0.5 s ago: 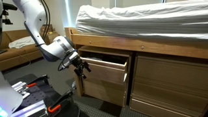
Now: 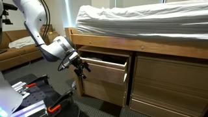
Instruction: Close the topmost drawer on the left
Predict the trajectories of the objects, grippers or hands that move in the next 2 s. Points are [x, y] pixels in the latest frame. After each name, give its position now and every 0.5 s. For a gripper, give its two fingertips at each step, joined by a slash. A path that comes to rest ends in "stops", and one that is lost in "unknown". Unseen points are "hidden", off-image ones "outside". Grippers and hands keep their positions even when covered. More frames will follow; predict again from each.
wooden drawer: [101, 69] [101, 69] [102, 69] [103, 66] [104, 63]
black robot gripper: [90, 71]/[85, 78] [82, 69]/[78, 76] [80, 68]/[77, 76] [86, 64]/[84, 72] [93, 61]/[91, 69]

